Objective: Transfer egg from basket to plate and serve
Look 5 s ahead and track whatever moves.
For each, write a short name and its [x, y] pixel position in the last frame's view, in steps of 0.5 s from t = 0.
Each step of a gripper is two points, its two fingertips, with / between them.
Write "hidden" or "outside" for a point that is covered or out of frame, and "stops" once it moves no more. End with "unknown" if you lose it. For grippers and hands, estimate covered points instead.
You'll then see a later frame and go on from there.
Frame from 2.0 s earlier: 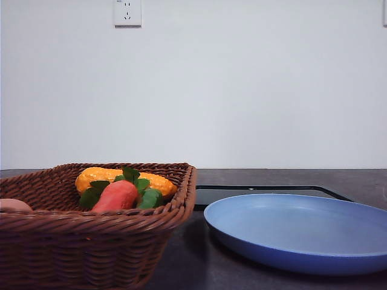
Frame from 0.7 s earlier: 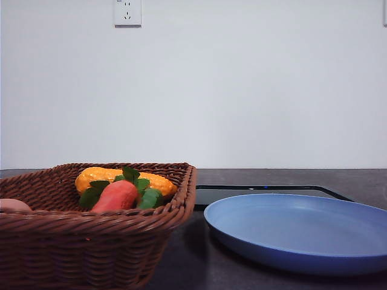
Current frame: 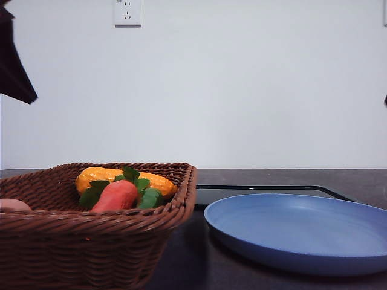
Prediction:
brown egg: [10, 216] [10, 216] [10, 216] [10, 216] [10, 216] [10, 216] [10, 216] [10, 216] [15, 216] [25, 210] [105, 114]
blue plate: [310, 233] [310, 233] [310, 233] [309, 227] [308, 222] [321, 177] [323, 167] [323, 163] [323, 163] [323, 163] [313, 151]
robot's left gripper: [38, 100]/[38, 100] [48, 113]/[68, 99] [50, 114]/[71, 97] [50, 114]/[71, 97] [50, 114]/[72, 97] [28, 109]/[61, 85] [4, 154]/[43, 149] outside/[32, 228] [11, 235]/[33, 239] [15, 235]/[30, 238] [90, 135]/[103, 133]
robot's right gripper: [380, 99]/[380, 99] [384, 160]/outside [374, 209]/outside [375, 232]/[375, 232] [370, 202]/[370, 202] [381, 151]/[381, 151] [384, 142]/[384, 142] stops

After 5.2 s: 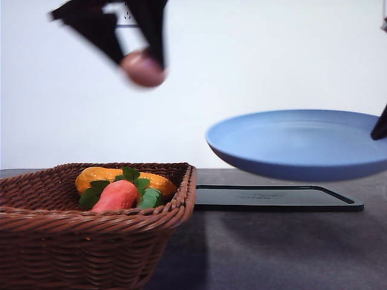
brown egg: [143, 68] [223, 71] [245, 88] [263, 105] [272, 121] [261, 132] [243, 145] [231, 164] [229, 178] [226, 181] [226, 181]
blue plate: [307, 145] [299, 145] [297, 145] [296, 146] [294, 149] [291, 157] [285, 162] [270, 172] [263, 184] [264, 188] [264, 188]
robot's left gripper: [155, 72]/[167, 67] [230, 79]/[244, 73] [268, 130]/[284, 127] [274, 126]/[290, 123] [270, 125]/[299, 120] [269, 125]/[301, 120] [204, 29]/[230, 12] outside outside outside outside
robot's right gripper: [366, 132]/[366, 132] [363, 138]/[363, 138] [359, 138]/[359, 138] [359, 138]/[359, 138] [359, 138]/[359, 138] [360, 139]/[360, 139] [349, 170]/[349, 170] [313, 162]/[313, 162] [307, 188]/[307, 188] [307, 181]/[319, 189] [332, 134]/[332, 134]

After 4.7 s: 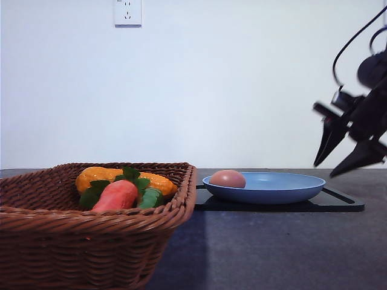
robot's left gripper: outside [91, 16]/[91, 16] [52, 37]/[52, 37] [34, 59]/[34, 59] [24, 88]/[24, 88] outside outside outside stops
robot's right gripper: [316, 167]/[325, 173] [327, 116]/[327, 116] [313, 48]/[313, 48] [333, 47]/[333, 47] [334, 61]/[334, 61] [334, 61]/[334, 61] [334, 61]/[334, 61] [334, 61]/[334, 61] [334, 61]/[334, 61] [336, 60]/[336, 60] outside

